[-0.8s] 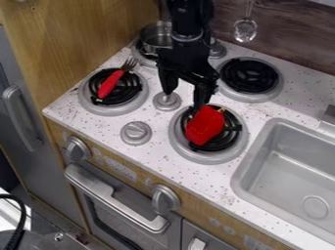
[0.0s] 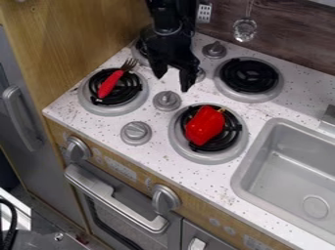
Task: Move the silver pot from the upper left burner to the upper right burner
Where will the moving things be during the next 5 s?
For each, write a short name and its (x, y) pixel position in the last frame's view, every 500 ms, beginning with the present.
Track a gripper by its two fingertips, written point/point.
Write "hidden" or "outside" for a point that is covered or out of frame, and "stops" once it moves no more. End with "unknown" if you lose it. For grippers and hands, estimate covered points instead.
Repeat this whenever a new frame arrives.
silver pot: (161, 39) (161, 39) (162, 36) (162, 30) (163, 30) (163, 29) (163, 29) (163, 32) (165, 39) (193, 48) (222, 56)
black robot gripper: (159, 78)/(184, 91) (161, 54)/(186, 68) (162, 42)/(186, 56) (162, 46)/(184, 62) (164, 43)/(184, 59) (168, 38)/(183, 51) (171, 33)/(182, 44) (177, 44)/(187, 54) (177, 46)/(186, 55) (206, 57)/(214, 66) (235, 67)/(242, 77)

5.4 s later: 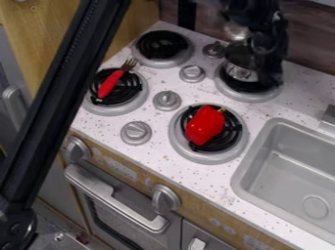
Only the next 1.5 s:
silver pot: (245, 63) (243, 70) (246, 73) (248, 74)
black robot gripper: (258, 76)/(265, 86) (256, 84)/(264, 96) (264, 84)/(281, 104) (259, 103)/(288, 125)

